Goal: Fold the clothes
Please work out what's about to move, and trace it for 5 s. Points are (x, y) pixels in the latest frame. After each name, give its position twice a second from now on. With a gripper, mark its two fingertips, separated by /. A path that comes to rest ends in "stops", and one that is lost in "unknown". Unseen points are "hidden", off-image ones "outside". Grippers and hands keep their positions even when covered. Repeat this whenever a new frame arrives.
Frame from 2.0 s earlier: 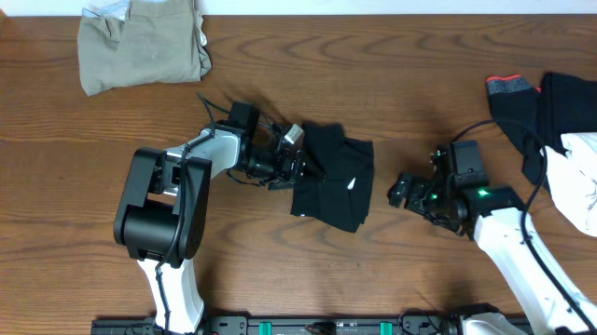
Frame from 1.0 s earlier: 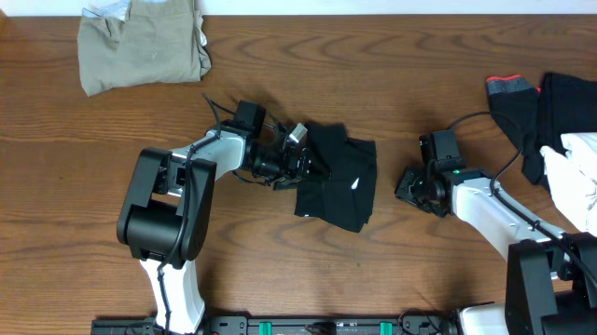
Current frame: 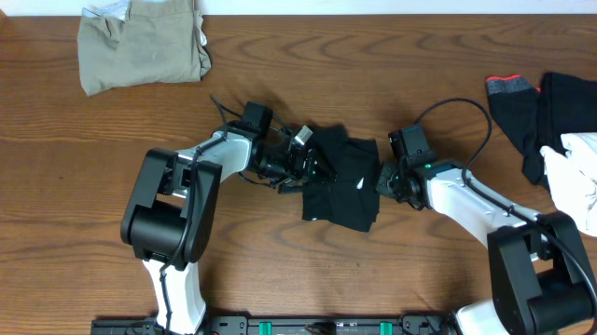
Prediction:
folded black garment: (340, 178) (343, 177) (346, 176) (348, 172) (349, 169) (332, 113) (283, 33) (168, 5) (144, 9) (137, 17) (136, 20)
robot's left gripper: (315, 187)/(336, 179) (321, 187)/(344, 179) (327, 183)/(351, 176) (328, 182)/(344, 178) (337, 174)/(340, 174) (320, 120)/(323, 119) (264, 18)/(267, 16) outside (136, 8)/(137, 4) (139, 36)/(149, 4) (142, 42)/(151, 7)
robot's right gripper: (388, 185)/(388, 185) (381, 181)/(381, 181) (377, 182)/(377, 182) (380, 187)/(380, 187) (395, 193)/(395, 193) (395, 193)/(395, 193) (397, 200)/(397, 200) (399, 208)/(399, 208) (401, 213)/(401, 213) stops

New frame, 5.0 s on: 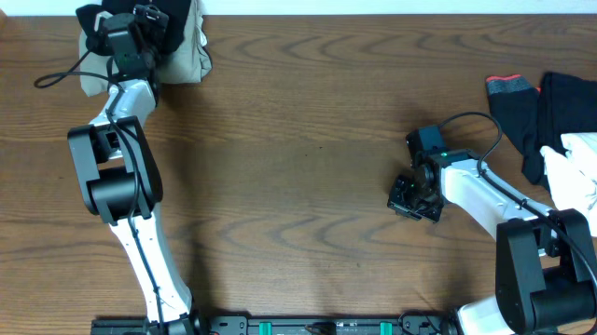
robot's left gripper: (142, 42)/(151, 7) (138, 46)/(147, 8) (131, 65)/(147, 27) outside outside (126, 17)/(127, 17) outside (141, 24)/(142, 24) outside (93, 38)/(94, 38) outside

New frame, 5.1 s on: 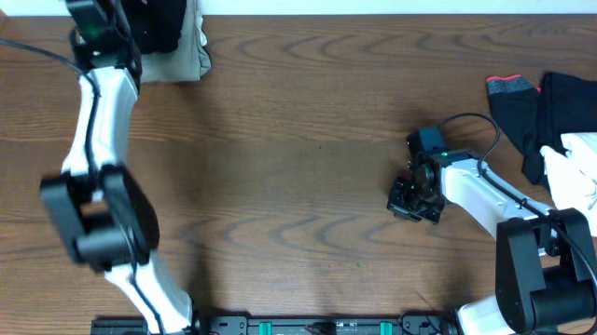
robot's left gripper: outside (56, 5)/outside (118, 132)/(190, 144) (170, 185)/(228, 211) (191, 195)/(241, 216) stops
robot's right gripper: (399, 215)/(399, 215) (397, 178)/(436, 189) (438, 199)/(489, 207) (476, 230)/(531, 234) (498, 256)/(559, 258) (510, 260)/(573, 271) (510, 260)/(573, 272) (505, 269)/(568, 281) (513, 237)/(580, 251) (485, 182)/(549, 188) (460, 179)/(519, 175)

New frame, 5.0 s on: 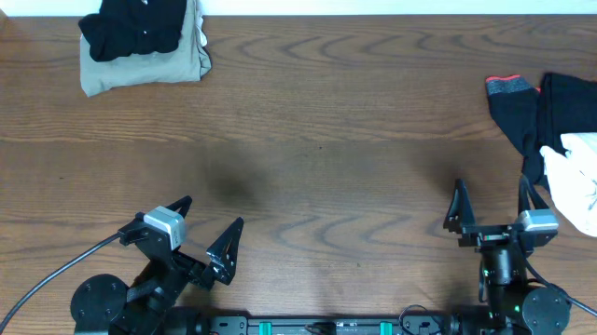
robot's left gripper: (191, 195)/(241, 216) (191, 195)/(241, 216) (191, 195)/(241, 216) (191, 195)/(241, 216) (191, 195)/(241, 216) (191, 195)/(241, 216) (178, 181)/(229, 195) (156, 184)/(203, 181) (160, 191)/(201, 180) (161, 193)/(204, 183) (153, 194)/(198, 184)
robot's right gripper: (460, 179)/(519, 175) (451, 177)/(507, 171) (439, 183)/(490, 178) (433, 189)/(484, 183) stops

